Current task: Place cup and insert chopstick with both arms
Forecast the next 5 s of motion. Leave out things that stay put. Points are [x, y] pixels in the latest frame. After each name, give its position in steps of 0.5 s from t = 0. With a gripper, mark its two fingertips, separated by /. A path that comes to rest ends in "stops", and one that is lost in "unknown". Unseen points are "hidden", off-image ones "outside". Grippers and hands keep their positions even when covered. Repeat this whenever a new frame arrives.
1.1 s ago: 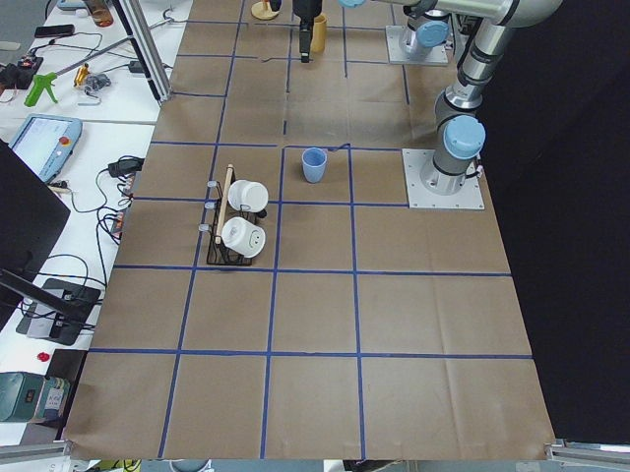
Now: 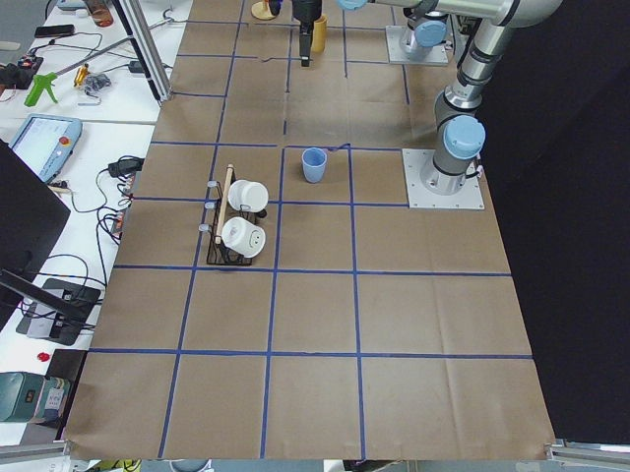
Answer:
light blue cup: [314, 165] [314, 165] [314, 165] [316, 165] [318, 164] [306, 136] [296, 110] [293, 87] stops
right gripper: [305, 67]/[305, 63] [308, 103]/[308, 98] [311, 139]/[311, 133] [315, 149]/[315, 144] [319, 153]/[319, 149] [308, 125]/[308, 121] [298, 98]/[298, 95] [292, 75]/[292, 72] [292, 72]/[292, 68] [290, 68]/[290, 63] [291, 64]/[291, 59]

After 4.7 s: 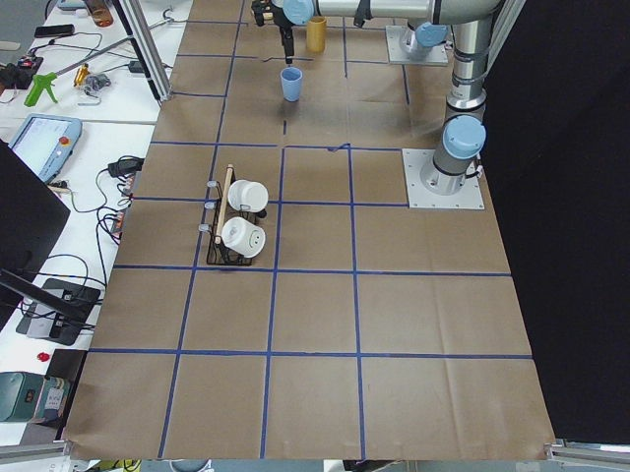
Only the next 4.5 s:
pink chopstick: hidden hidden hidden [274, 42] [277, 57] [281, 69] stops
left gripper: outside outside outside [255, 20]/[255, 17] [258, 38]/[258, 35] [260, 46]/[261, 42] outside outside outside outside

